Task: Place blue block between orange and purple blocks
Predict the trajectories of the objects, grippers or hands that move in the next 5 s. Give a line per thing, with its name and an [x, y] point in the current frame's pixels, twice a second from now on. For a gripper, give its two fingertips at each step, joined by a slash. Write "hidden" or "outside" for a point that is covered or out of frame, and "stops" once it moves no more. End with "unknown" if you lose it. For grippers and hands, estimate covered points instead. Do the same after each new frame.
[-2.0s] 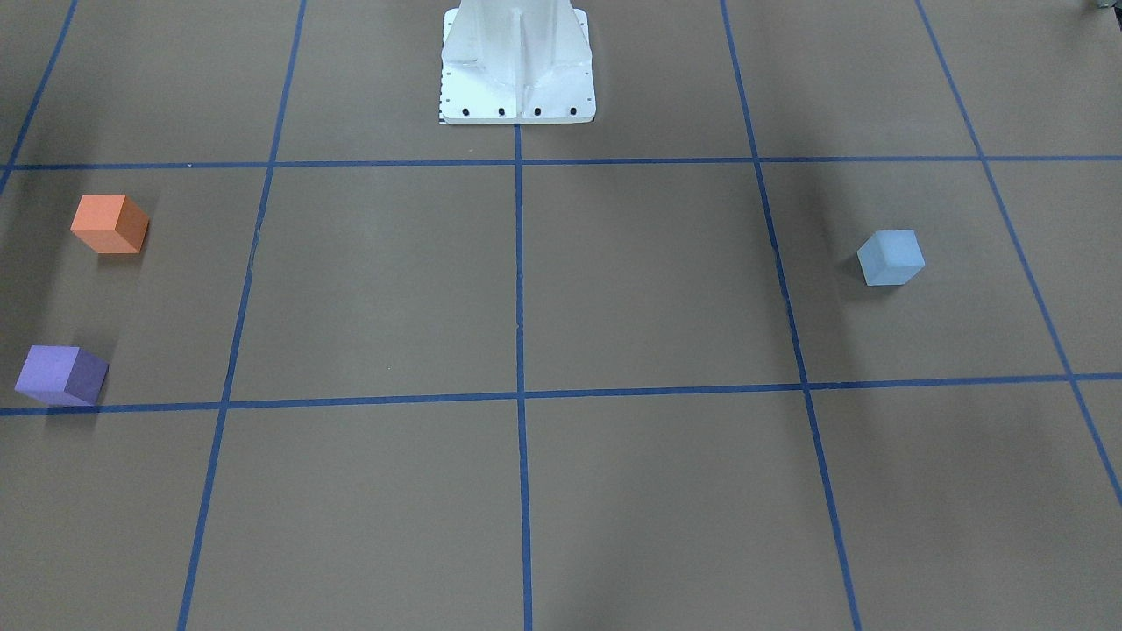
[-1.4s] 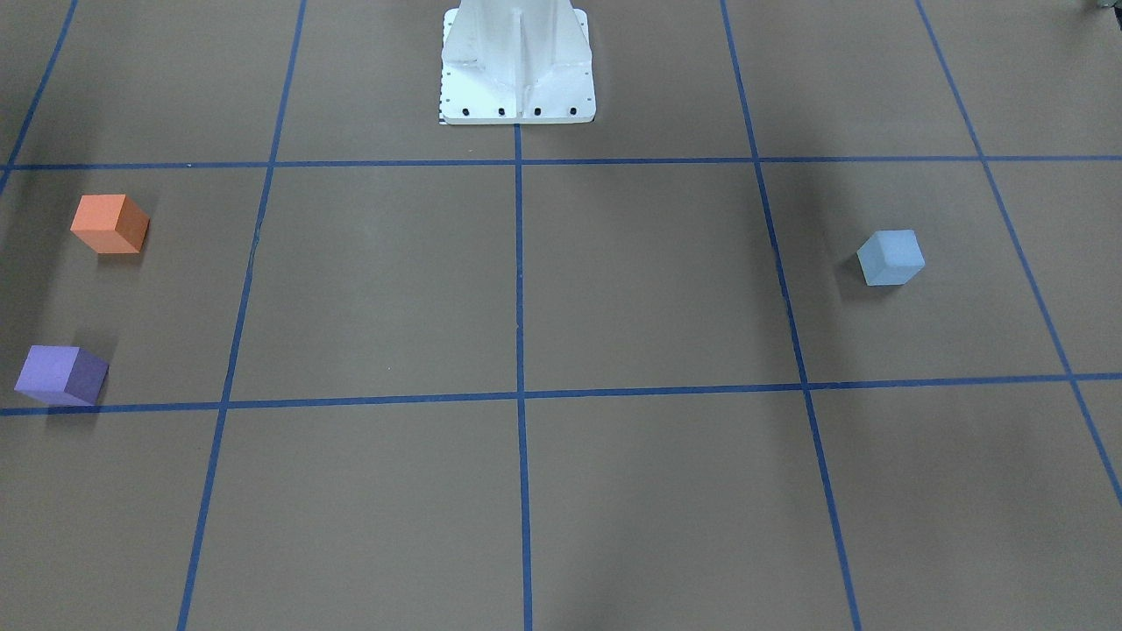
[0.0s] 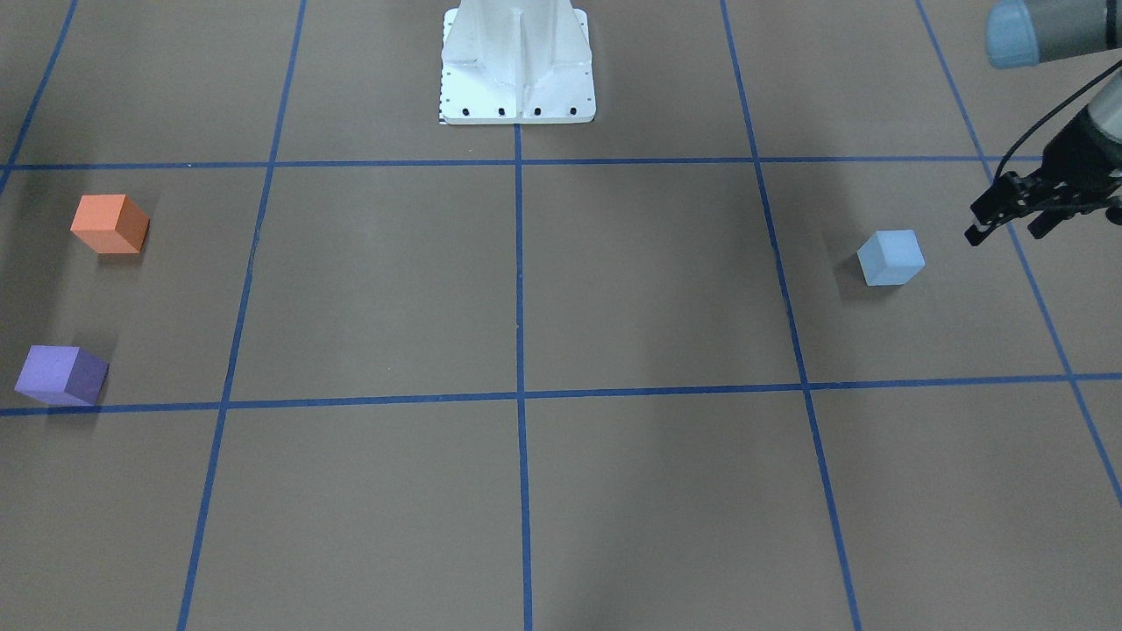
light blue block: [891, 258] [891, 258] [891, 258] [891, 258] [891, 258] [867, 248] [830, 233] [674, 254] [527, 275] [518, 291] [515, 297]
robot's left gripper: [1018, 239]/[959, 245] [957, 240]/[899, 247] [935, 241]/[877, 247] [921, 246]/[864, 251] [915, 257]/[858, 263] [897, 252]/[862, 255] [836, 233]/[798, 235] [654, 241]/[612, 242] [543, 278]/[503, 280] [533, 297]/[496, 298] [538, 304]/[491, 306]

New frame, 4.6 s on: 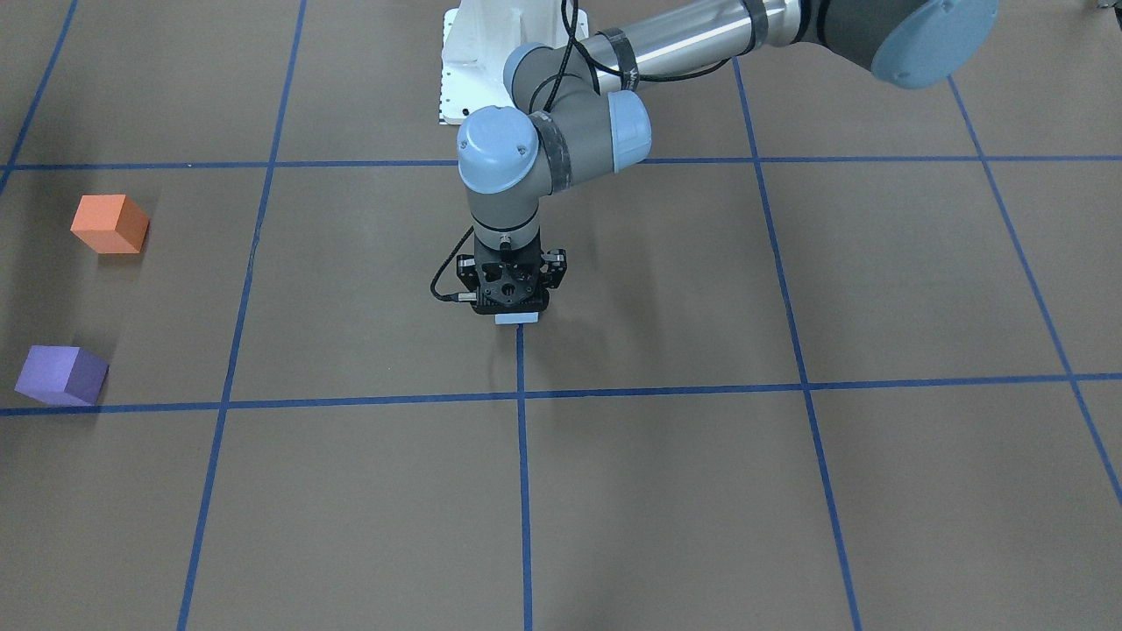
light blue block: [515, 296] [515, 297] [515, 297] [515, 298] [515, 298] [515, 298] [515, 298] [515, 298] [515, 298] [489, 287] [455, 274]
robot's left gripper: [534, 299]/[497, 300] [540, 302]/[482, 303] [551, 262]/[484, 264] [669, 252]/[597, 256] [809, 259]/[734, 264] [885, 254]/[808, 258] [913, 258]/[835, 261] [915, 259]/[837, 263] [915, 259]/[838, 263] [923, 258]/[845, 262] [1029, 260]/[945, 255]
robot's right gripper: outside outside outside [164, 180]/[83, 194] [435, 212]/[359, 218] [509, 251]/[442, 260] [543, 279]/[480, 288] [544, 294]/[482, 301] [542, 301]/[483, 307] [549, 291]/[512, 293] [515, 263]/[472, 264]

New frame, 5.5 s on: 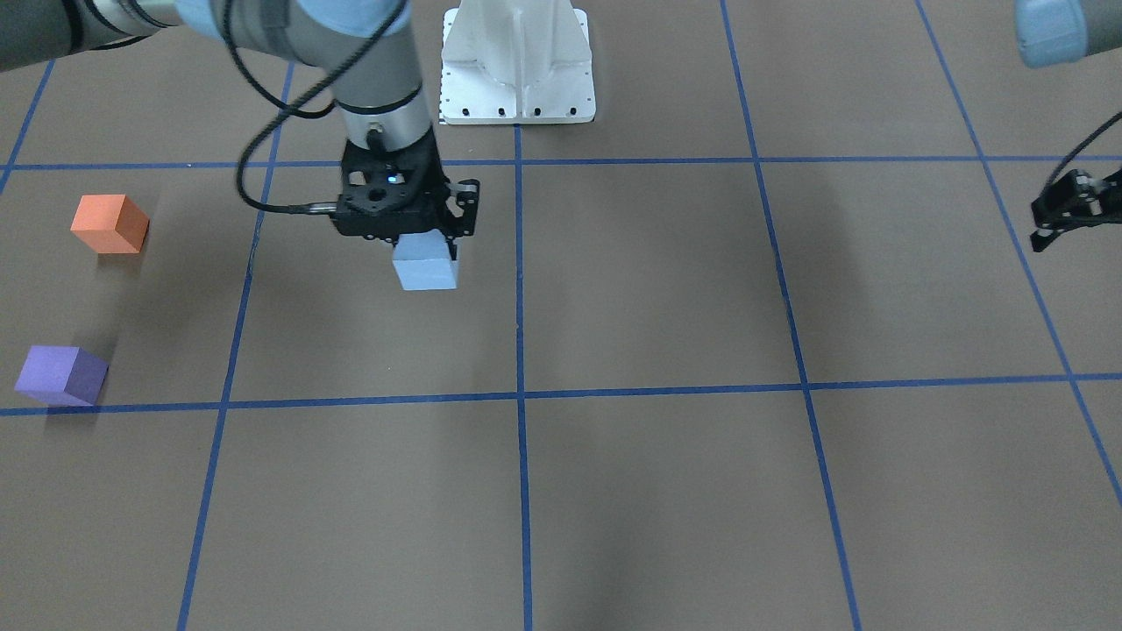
light blue block: [424, 261] [282, 277] [139, 292] [41, 301] [65, 293] [81, 288] stops
robot's right gripper: [323, 265]/[276, 268] [105, 277]/[56, 281] [53, 296]/[7, 299] [66, 290]/[24, 292] [98, 283]/[58, 284] [99, 288]/[60, 289] [100, 289]/[60, 290] [106, 291]/[54, 292] [95, 287]/[26, 291] outside outside

